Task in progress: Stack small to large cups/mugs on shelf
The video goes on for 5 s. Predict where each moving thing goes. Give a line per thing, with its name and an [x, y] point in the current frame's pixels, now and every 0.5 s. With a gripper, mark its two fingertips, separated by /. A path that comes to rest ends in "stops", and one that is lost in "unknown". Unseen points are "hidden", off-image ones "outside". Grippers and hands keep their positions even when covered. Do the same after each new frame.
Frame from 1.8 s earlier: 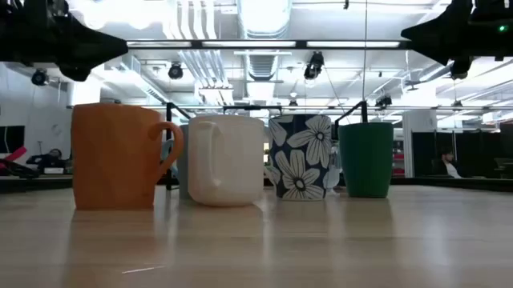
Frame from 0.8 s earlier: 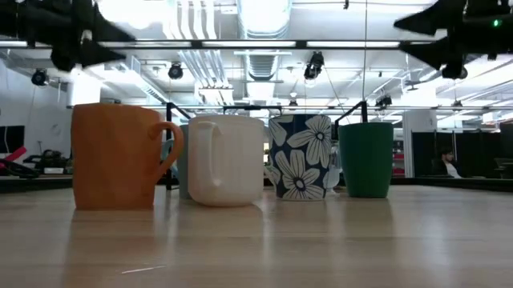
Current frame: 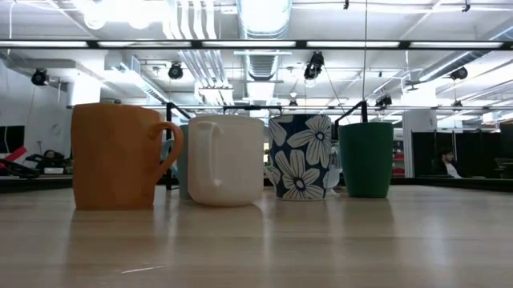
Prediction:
robot's right gripper: outside outside [329, 13]/[336, 30] [337, 66]/[337, 80] [321, 105]/[324, 114] [319, 124]/[326, 128] [321, 127]/[327, 130] [324, 135]/[329, 139] [323, 143]/[328, 146] stops

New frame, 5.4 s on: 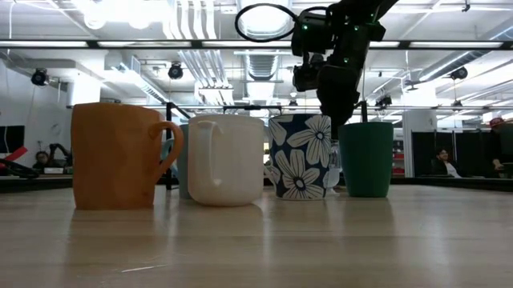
clear glass mug: [323, 166] [323, 166] [323, 166] [323, 166] [323, 166] [324, 153] [325, 137] [323, 117] [319, 100] [319, 107] [320, 113]
dark green cup: [366, 158] [366, 158] [367, 158] [369, 158] [371, 158] [376, 158] [381, 158] stops
robot's left gripper: outside outside outside outside outside outside outside outside [153, 6]/[150, 0] [141, 13]/[146, 11] [120, 27]/[125, 25]
robot's right gripper: [322, 142]/[324, 146] [322, 143]/[322, 143] [322, 142]/[321, 144] [320, 143]/[320, 147] [321, 150]/[321, 154] [321, 165]/[321, 165] [317, 145]/[317, 145] [314, 112]/[314, 112] [314, 100]/[314, 100] [310, 116]/[310, 116] [319, 112]/[319, 112]

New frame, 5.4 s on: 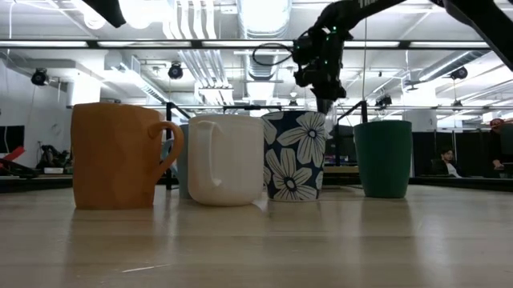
clear glass mug: [320, 118] [318, 130] [317, 138] [317, 140] [318, 142] [318, 143] [318, 145] stops
robot's left gripper: [119, 26]/[124, 25] [118, 27]/[122, 26] [115, 35]/[119, 35] [116, 35]/[119, 35] [116, 35]/[120, 35] [116, 35]/[120, 35] [116, 35]/[119, 35] [115, 35]/[119, 35] [113, 35]/[116, 34] [109, 32]/[115, 30] [105, 32]/[111, 27]
robot's right gripper: [321, 122]/[321, 122] [317, 130]/[317, 130] [317, 139]/[317, 139] [319, 140]/[319, 140] [317, 143]/[317, 143] [318, 145]/[318, 145] [317, 145]/[318, 145] [314, 142]/[318, 143] [298, 108]/[303, 109] [290, 0]/[290, 10] [353, 1]/[350, 8]

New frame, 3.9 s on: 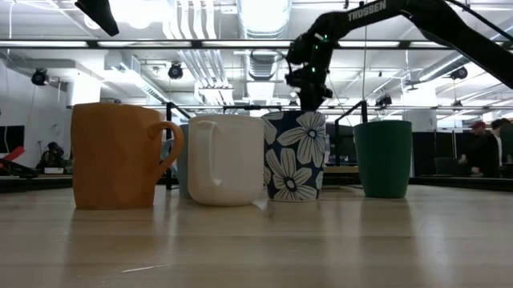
robot's left gripper: [113, 35]/[117, 35] [109, 33]/[114, 31] [105, 30]/[111, 25] [106, 46]/[114, 43] [155, 15]/outside outside outside outside outside stops
robot's right gripper: [302, 118]/[306, 118] [284, 25]/[285, 33] outside [397, 33]/[385, 43] [395, 31]/[381, 45] [408, 84]/[394, 92] [409, 81]/[395, 90] [409, 85]/[396, 93] stops

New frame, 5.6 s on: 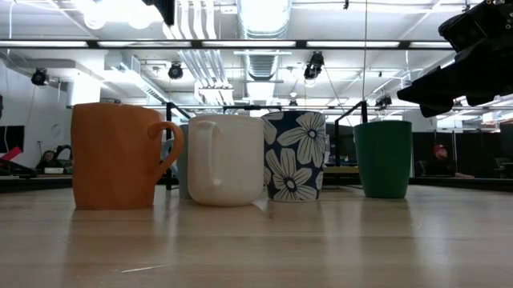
robot's left gripper: [170, 33]/[153, 20] [199, 64]/[177, 56] [213, 69]/[199, 55] [219, 75]/[181, 50] [218, 94]/[180, 74] [221, 103]/[193, 92] [217, 112]/[186, 102] [218, 132]/[187, 127] [229, 129]/[200, 125] [230, 129]/[202, 124] [221, 140]/[200, 138]
robot's right gripper: [410, 88]/[397, 96] [410, 88]/[397, 96] [410, 88]/[397, 96] [413, 87]/[399, 95] [414, 86]/[400, 95] [417, 79]/[402, 89] stops

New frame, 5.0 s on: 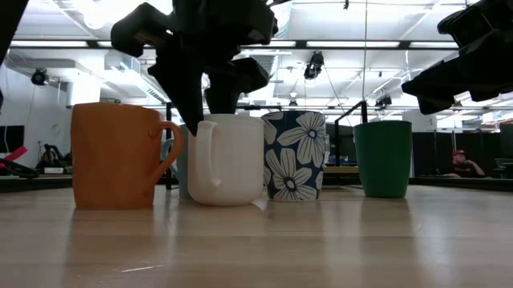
white mug: [226, 160] [231, 159] [221, 112] [234, 74] [252, 38] [265, 50] [273, 58] [260, 87] [251, 104] [240, 110] [234, 114]
robot's left gripper: [221, 140]/[200, 138] [208, 141]/[208, 141] [194, 96]/[194, 96] [228, 27]/[228, 27] [244, 26]/[244, 26] [260, 41]/[260, 41] [271, 48]/[271, 48] [254, 75]/[254, 75] [245, 99]/[245, 99] [235, 101]/[235, 101] [229, 103]/[229, 103]

